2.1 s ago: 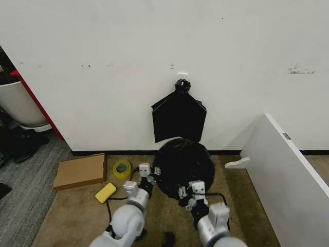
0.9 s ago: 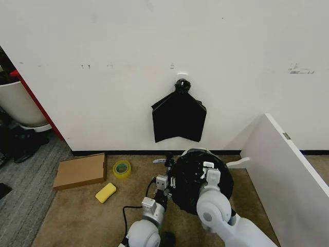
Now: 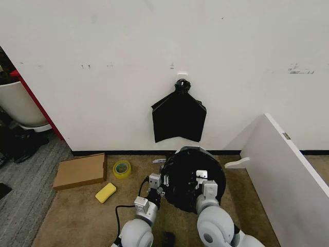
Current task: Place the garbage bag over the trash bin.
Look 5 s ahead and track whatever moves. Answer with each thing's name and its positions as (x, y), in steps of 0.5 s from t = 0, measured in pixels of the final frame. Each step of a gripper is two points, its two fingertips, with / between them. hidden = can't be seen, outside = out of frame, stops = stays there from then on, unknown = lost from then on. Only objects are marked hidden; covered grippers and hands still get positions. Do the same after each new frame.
black garbage bag: (193, 179) (194, 175) (198, 178) (194, 180) (196, 180) (198, 179) (185, 172) (177, 164) (164, 155) (158, 153) (162, 158)
white trash bin: (193, 177) (193, 172) (198, 174) (194, 178) (196, 177) (198, 175) (185, 170) (177, 165) (166, 158) (163, 156) (167, 160)
robot's left gripper: (168, 165)/(169, 165) (168, 161)/(168, 161) (171, 163)/(171, 163) (169, 164)/(169, 164) (170, 164)/(170, 164) (171, 164)/(171, 164) (160, 158)/(160, 158) (154, 155)/(154, 155) (144, 164)/(144, 164) (140, 165)/(141, 165) (144, 166)/(144, 166)
robot's right gripper: (194, 173)/(194, 173) (193, 177)/(193, 177) (204, 168)/(204, 168) (201, 168)/(201, 168) (194, 180)/(194, 180) (202, 174)/(202, 174) (195, 176)/(191, 177) (183, 169)/(167, 171) (184, 180)/(162, 187) (189, 177)/(167, 183) (194, 174)/(173, 179)

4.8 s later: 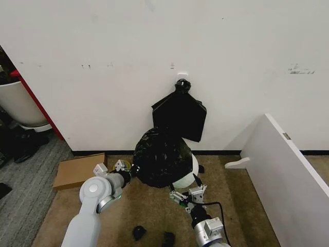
black garbage bag: (162, 157) (161, 158) (160, 155) (164, 159) (155, 154) (156, 177) (161, 187) (163, 187) (165, 189) (164, 186) (162, 175)
white trash bin: (167, 160) (167, 161) (167, 157) (168, 160) (157, 153) (164, 170) (171, 178) (172, 179) (173, 181) (171, 179) (167, 170)
robot's left gripper: (144, 166)/(144, 166) (143, 166)/(143, 166) (143, 164)/(143, 164) (145, 159)/(145, 159) (136, 153)/(136, 153) (139, 161)/(139, 161) (145, 165)/(145, 165) (147, 165)/(147, 165) (148, 166)/(148, 166) (149, 167)/(149, 167) (146, 163)/(146, 164)
robot's right gripper: (192, 174)/(171, 179) (201, 172)/(180, 174) (209, 174)/(189, 175) (203, 183)/(182, 187) (212, 176)/(192, 171) (212, 163)/(192, 160) (201, 168)/(181, 168) (209, 159)/(189, 156) (198, 174)/(178, 174) (204, 166)/(185, 165) (198, 157)/(179, 159)

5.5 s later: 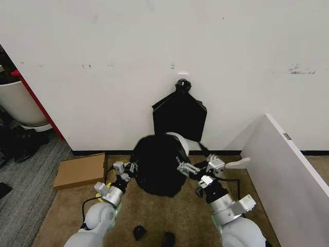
black garbage bag: (159, 165) (164, 184) (167, 190) (167, 184) stops
white trash bin: (162, 162) (164, 184) (167, 191) (167, 187) stops
robot's left gripper: (139, 153)/(139, 153) (141, 178)/(141, 178) (146, 186)/(146, 186) (141, 185)/(147, 183) (125, 168)/(142, 164) (111, 149)/(135, 149) (117, 148)/(140, 150) (116, 148)/(140, 149) (121, 152)/(143, 155) stops
robot's right gripper: (200, 142)/(178, 147) (218, 142)/(194, 143) (215, 145)/(192, 146) (214, 146)/(191, 147) (216, 147)/(193, 148) (243, 149)/(218, 151) (255, 153)/(228, 153) stops

